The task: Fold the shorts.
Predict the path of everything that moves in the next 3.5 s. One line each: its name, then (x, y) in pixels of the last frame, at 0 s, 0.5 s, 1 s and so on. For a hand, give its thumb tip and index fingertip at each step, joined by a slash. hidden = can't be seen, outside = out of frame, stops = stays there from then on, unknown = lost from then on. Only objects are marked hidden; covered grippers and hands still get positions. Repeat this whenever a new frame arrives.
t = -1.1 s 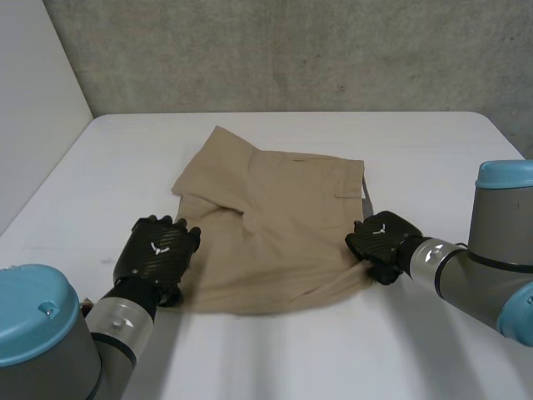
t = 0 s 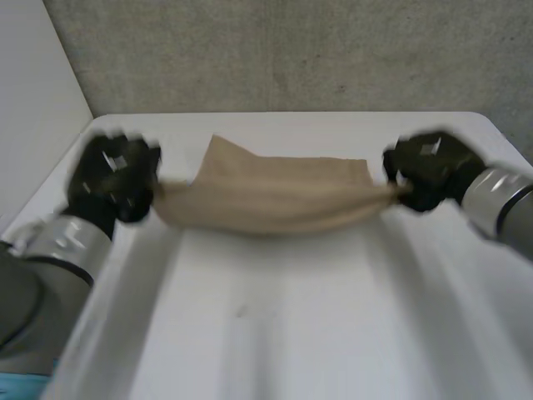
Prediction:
khaki shorts: (271, 193) (293, 204) (285, 46) (287, 163) (297, 259) (320, 233) (320, 224) (316, 226)
left robot hand: (153, 193)/(158, 173) (170, 148)/(173, 129) outside (188, 231)/(198, 208) (177, 304)/(192, 276) (225, 191)/(233, 173) (224, 177)/(232, 125) (214, 192)/(224, 112)
right robot hand: (398, 197)/(392, 182) (406, 148)/(396, 130) outside (373, 218)/(364, 204) (415, 313)/(397, 297) (423, 231)/(413, 216) (426, 229)/(410, 184) (428, 247)/(407, 179)

